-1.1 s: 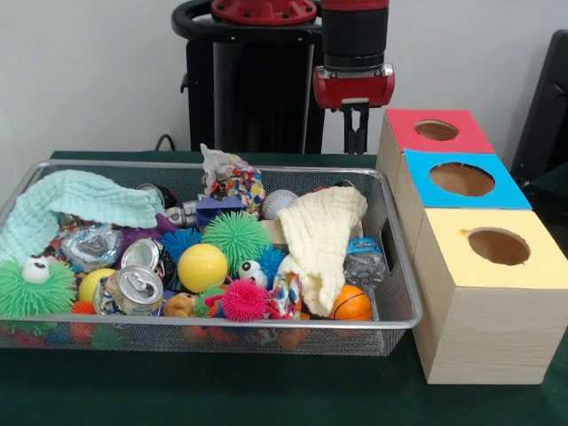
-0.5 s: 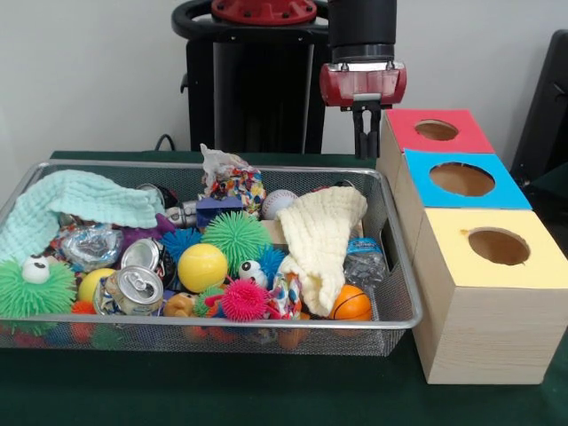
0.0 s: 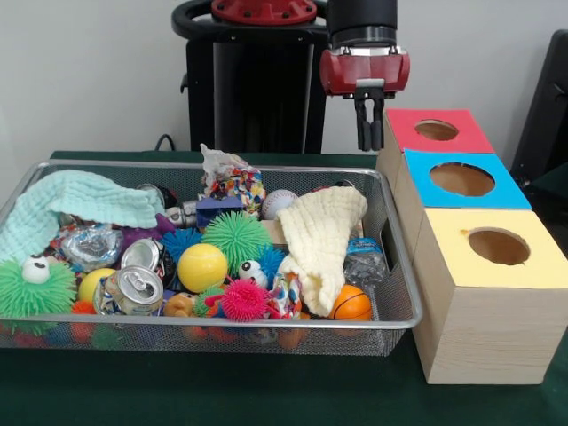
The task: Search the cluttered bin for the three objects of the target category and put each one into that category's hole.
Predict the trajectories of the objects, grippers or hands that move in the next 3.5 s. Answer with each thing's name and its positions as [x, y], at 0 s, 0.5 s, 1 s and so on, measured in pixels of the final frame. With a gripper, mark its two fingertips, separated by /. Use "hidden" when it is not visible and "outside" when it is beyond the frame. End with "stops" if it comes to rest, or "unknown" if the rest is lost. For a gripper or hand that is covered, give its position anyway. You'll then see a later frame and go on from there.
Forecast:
gripper: [370, 149]/[370, 149] [365, 135]/[365, 135] [382, 133]/[350, 134] [383, 132]/[352, 133] [373, 136]/[342, 137] [348, 151]/[318, 152] [345, 156]/[317, 158] [338, 146]/[308, 150]

